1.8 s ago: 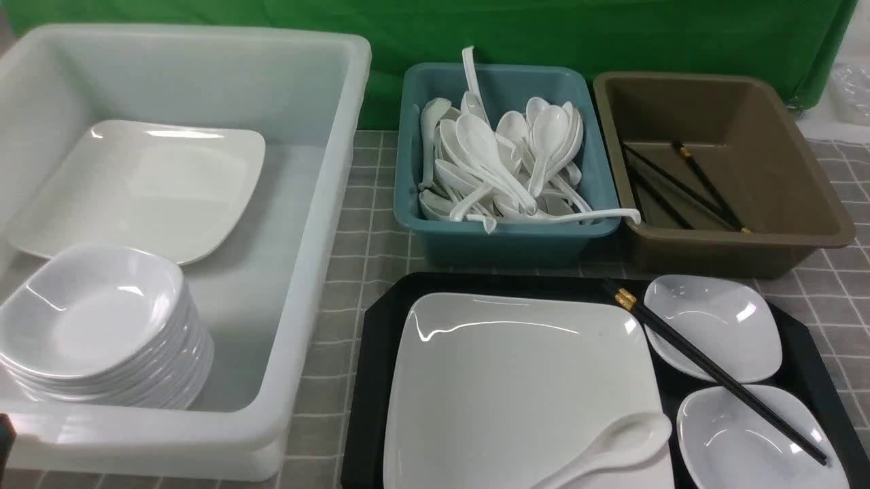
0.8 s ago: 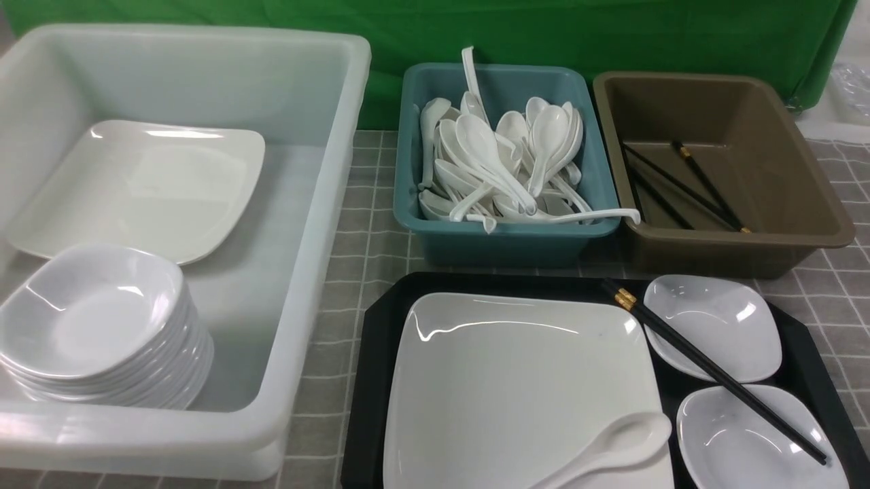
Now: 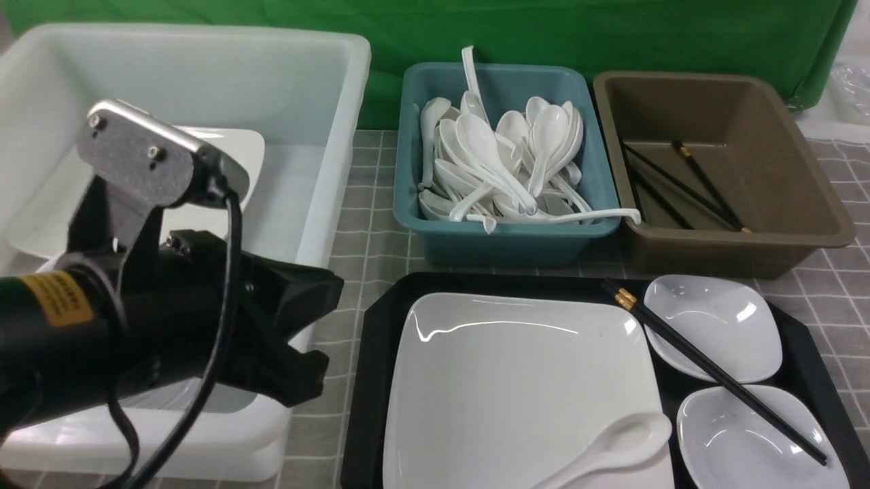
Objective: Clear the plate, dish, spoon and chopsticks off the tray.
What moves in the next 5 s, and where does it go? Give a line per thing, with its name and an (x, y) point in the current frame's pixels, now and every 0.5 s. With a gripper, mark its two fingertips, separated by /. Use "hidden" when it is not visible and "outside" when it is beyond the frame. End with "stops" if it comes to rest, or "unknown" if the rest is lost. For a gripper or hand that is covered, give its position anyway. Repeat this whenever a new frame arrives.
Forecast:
black chopsticks with gold bands: (715, 371) (715, 371) (715, 371) (715, 371) (717, 368) (728, 367) (742, 187) (705, 147) (688, 169) (676, 187) (676, 187)
robot's left gripper: (334, 294)/(334, 294) (313, 302)/(314, 302) (260, 296)/(261, 296) (185, 304)/(185, 305) (186, 316)/(187, 317) (187, 317)/(188, 318) (136, 147)/(136, 148) (143, 162)/(143, 163) (146, 179)/(146, 180) (169, 222)/(170, 223) (172, 224)/(172, 225)
robot's right gripper: outside outside (735, 318)/(768, 306) (679, 342)/(716, 325) (676, 345)/(705, 330) (690, 347)/(699, 340) (686, 129)/(700, 125) (713, 98)/(748, 98) (732, 236)/(765, 226) outside/(747, 475) outside/(735, 470)

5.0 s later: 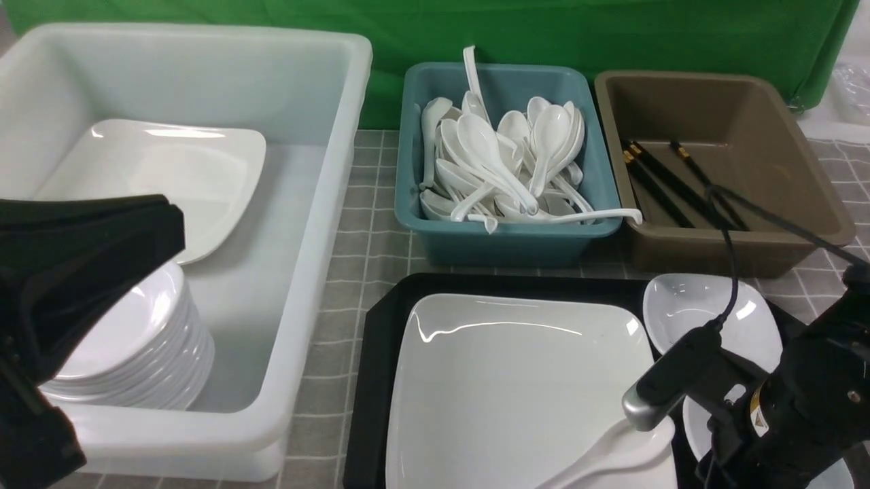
small white dish: (765, 443) (674, 239) (57, 190) (78, 264) (86, 302) stops
small white dish: (712, 327) (712, 327) hidden (712, 327) (712, 327) (712, 327) (712, 327) (595, 258) (366, 190) (82, 287) (85, 294)
robot's left gripper: (172, 224)/(172, 225) (115, 239)/(115, 239) outside outside outside (35, 229)/(36, 230) (43, 234)/(44, 235) (48, 239)/(49, 239) outside outside outside
robot's right gripper: outside/(735, 470) (605, 217)/(611, 210) (76, 213)/(81, 204) (61, 324)/(93, 263) (337, 159)/(350, 138) (713, 388)/(738, 347) (680, 387)/(697, 349) (696, 356)/(698, 349) (217, 169)/(222, 159) (46, 293)/(53, 269) (181, 255)/(207, 188)

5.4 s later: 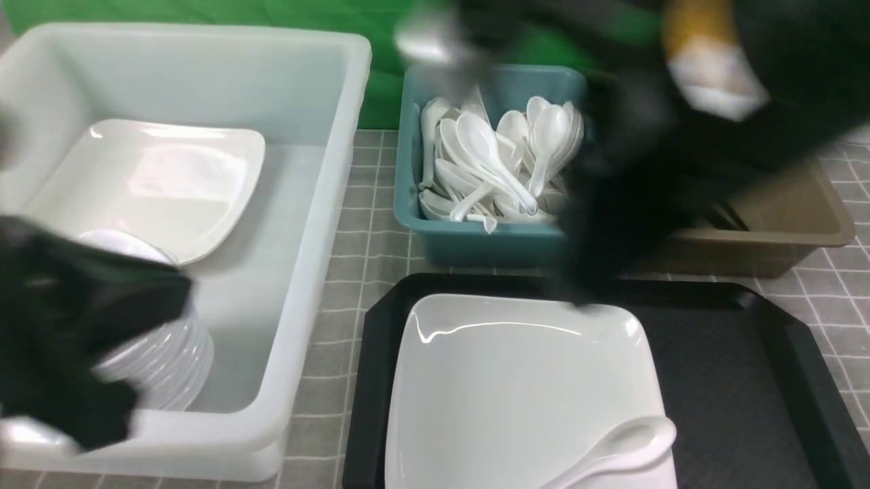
white soup spoon: (612, 454) (612, 454) (601, 449) (578, 439) (548, 264) (525, 147) stops
robot's left gripper: (194, 290)/(195, 290) (512, 412)/(513, 413) (546, 454)/outside (562, 450)/(569, 465) (596, 264)/(600, 270) (489, 115)/(532, 148) (449, 301)/(449, 306) (408, 479)/outside (421, 487)/outside (440, 482)/outside outside
robot's right gripper: (603, 206)/(616, 192) outside outside outside outside outside outside outside outside outside outside

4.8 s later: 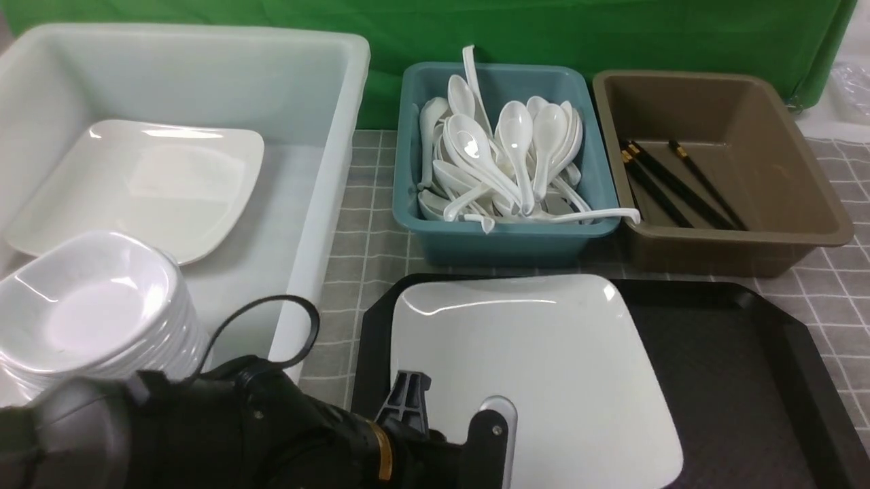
large white square plate: (529, 386) (544, 421) (403, 338) (263, 255) (122, 173) (122, 178) (140, 187) stops
robot's left gripper: outside (463, 481)/(463, 488) (213, 153)/(216, 159) (170, 158)/(172, 162) (167, 187)/(168, 191) (166, 172)/(179, 200) (139, 116)/(180, 172) (164, 94)/(167, 96) (38, 239)/(40, 239) (137, 392)/(138, 392) (147, 427)/(148, 428)
robot's right gripper: outside outside outside (834, 271)/(837, 269) (821, 305)/(825, 302) (819, 306)/(826, 300) (816, 307)/(825, 299) (816, 296)/(822, 291) (817, 295)/(821, 291) (850, 270)/(859, 264) outside

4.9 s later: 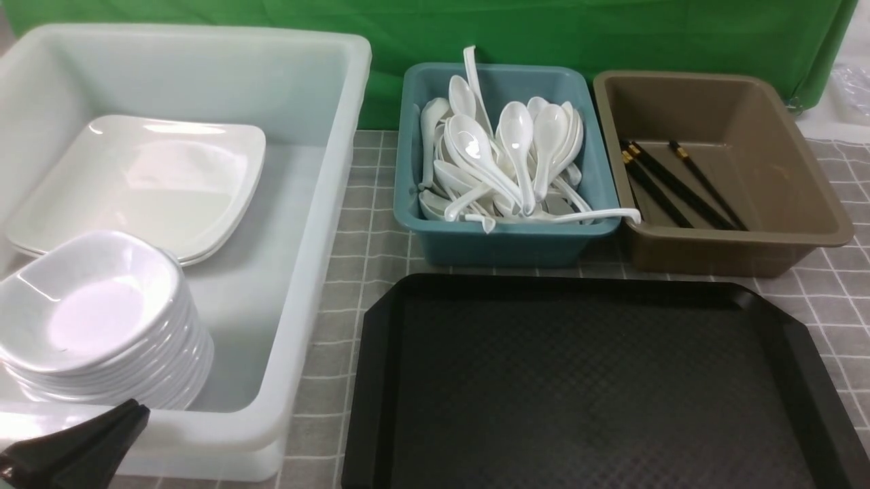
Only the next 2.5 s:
robot's left gripper: (147, 427)/(148, 428) (147, 428)/(148, 428) (147, 428)/(148, 428) (132, 425)/(133, 426) outside outside

